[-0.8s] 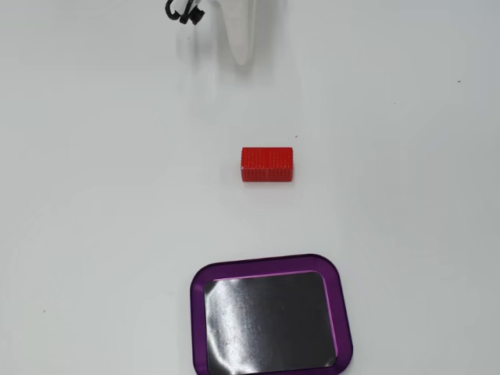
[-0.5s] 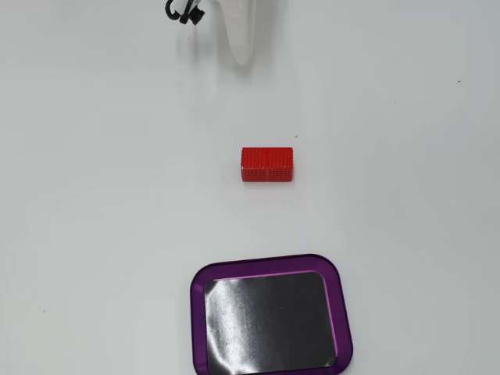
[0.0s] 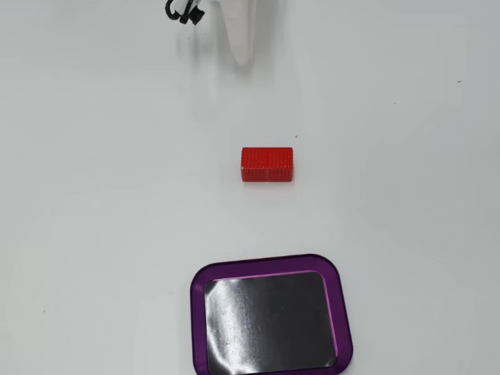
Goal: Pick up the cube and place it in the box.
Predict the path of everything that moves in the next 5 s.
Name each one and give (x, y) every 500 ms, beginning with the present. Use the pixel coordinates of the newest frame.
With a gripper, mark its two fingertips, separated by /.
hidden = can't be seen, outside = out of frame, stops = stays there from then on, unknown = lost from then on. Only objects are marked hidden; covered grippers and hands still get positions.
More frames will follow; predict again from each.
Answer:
red studded block: (267, 164) (267, 164) (267, 164) (267, 164) (267, 164) (267, 164) (267, 164) (267, 164) (265, 160) (266, 117) (273, 110)
white robot gripper: (241, 63)/(245, 61) (241, 63)/(245, 61) (241, 64)/(245, 61) (241, 64)/(245, 62) (220, 46)/(224, 47) (238, 102)/(241, 96) (264, 162)/(263, 136) (280, 192)/(275, 150) (282, 185)/(278, 151) (286, 135)/(283, 113) (293, 124)/(290, 108)

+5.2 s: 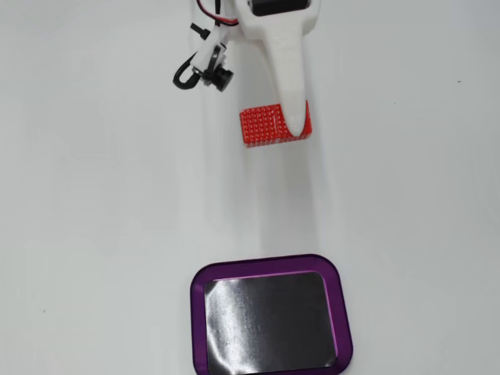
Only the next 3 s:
red studded block: (276, 124) (282, 218) (290, 280) (292, 301) (295, 321) stops
white robot gripper: (296, 134)/(292, 121) (302, 232)/(298, 215) (310, 301)/(305, 276) (308, 255)/(303, 238) (305, 209)/(301, 201) (270, 53)/(271, 52) (243, 74)/(247, 70)

